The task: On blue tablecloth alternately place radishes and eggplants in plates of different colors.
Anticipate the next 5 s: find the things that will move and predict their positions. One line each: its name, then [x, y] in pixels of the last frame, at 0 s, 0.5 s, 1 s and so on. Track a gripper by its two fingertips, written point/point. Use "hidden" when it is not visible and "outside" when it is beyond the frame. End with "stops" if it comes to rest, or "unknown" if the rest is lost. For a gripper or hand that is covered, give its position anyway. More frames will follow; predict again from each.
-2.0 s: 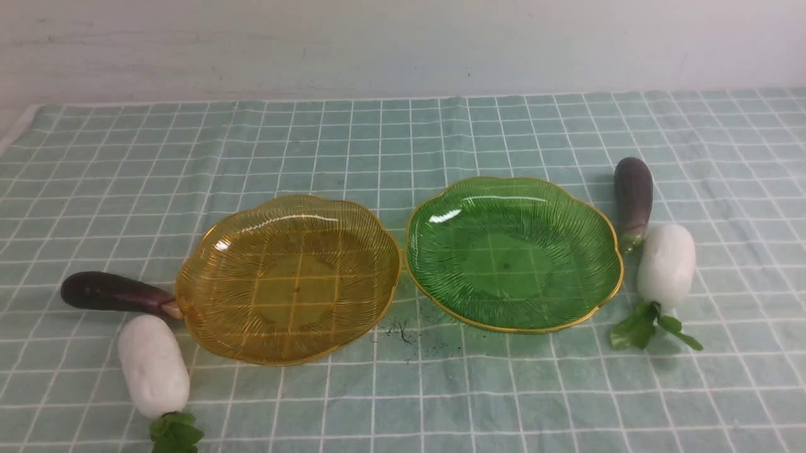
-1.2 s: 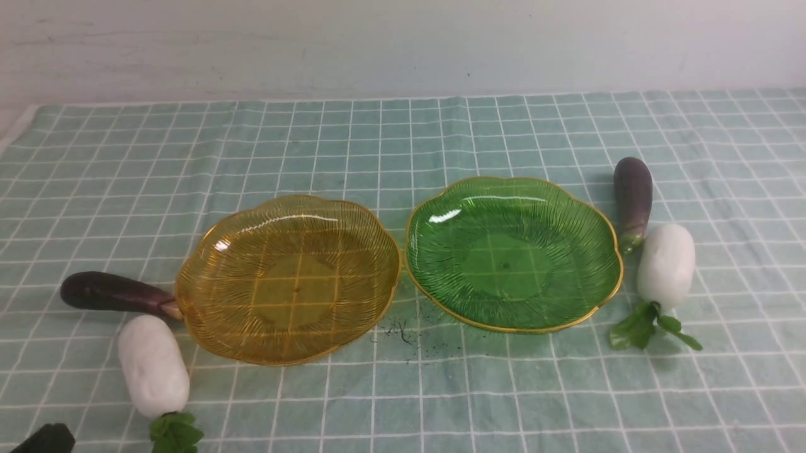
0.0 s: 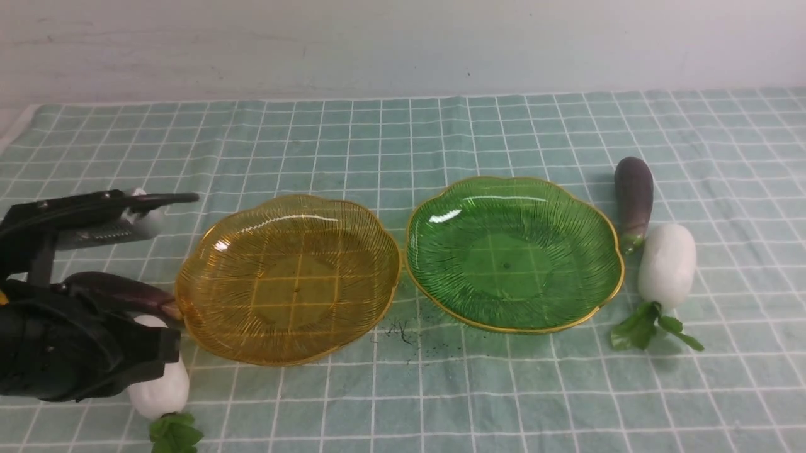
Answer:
white radish with leaves: [157, 380] [157, 380] [157, 380] [149, 383] [155, 288] [251, 234] [278, 287] [269, 287] [274, 287] [269, 286] [265, 285]
white radish with leaves: [662, 284] [662, 284] [662, 284] [662, 284] [662, 284] [662, 284] [679, 282] [599, 176] [363, 224] [345, 240] [328, 257]
robot's left gripper: [166, 352]/[166, 352] [114, 372]/[114, 372] [99, 371]/[153, 353] [134, 399]/[181, 382] [154, 282]/[200, 273] [242, 245]/[281, 240] [250, 264]/[296, 257] [166, 198]/[167, 198] [66, 273]/[66, 273] [72, 287]/[85, 277] [71, 319]/[109, 274]
robot's right gripper: outside outside outside outside [789, 247]/[793, 248] [664, 237]/[715, 251] [663, 266]/[704, 277] [535, 128]/[572, 142] [334, 213]/[371, 218] [320, 220]/[367, 225] [375, 91]/[418, 96]

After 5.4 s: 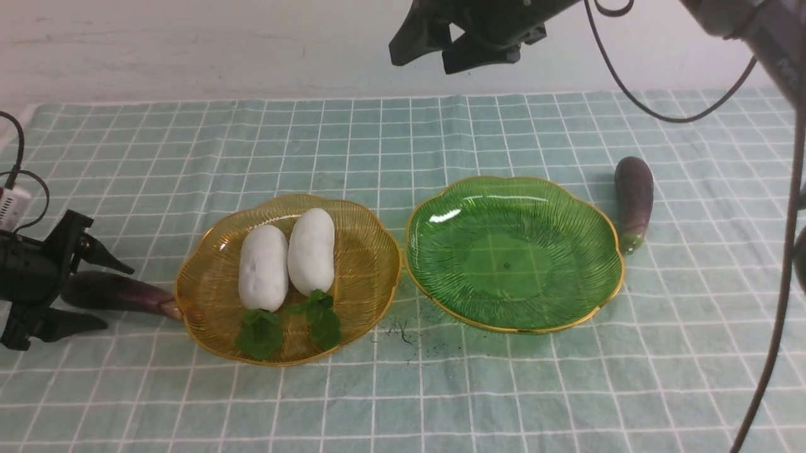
purple eggplant with tan stem: [117, 294] [102, 243] [282, 50] [486, 172] [485, 233] [496, 241] [492, 248] [490, 250] stops
purple eggplant with green stem: [633, 201] [633, 201] [633, 201] [633, 201] [638, 174] [643, 87] [573, 206] [558, 254] [542, 257] [534, 259] [533, 259]
robot's left gripper: [103, 322]/[129, 274] [88, 263]/[108, 236] [234, 13]/[264, 1] [476, 159]/[505, 162] [462, 200]/[507, 208] [368, 113]/[371, 114] [188, 69]/[188, 69] [92, 207]/[92, 207] [44, 291]/[44, 291] [58, 275]/[58, 275] [13, 291]/[13, 291]
robot's right gripper: [395, 59]/[439, 65] [435, 42]/[484, 44] outside [626, 170]/[663, 179] [622, 214]/[646, 219] [609, 62]/[637, 69] [547, 224]/[585, 227] [577, 134]/[610, 134] outside outside outside

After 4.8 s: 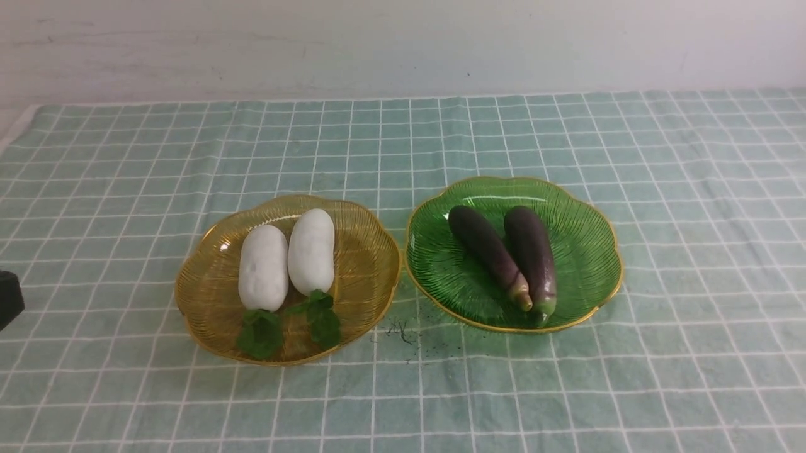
robot's left gripper: [16, 289]/[16, 289] [13, 291]/[13, 291] outside outside stops

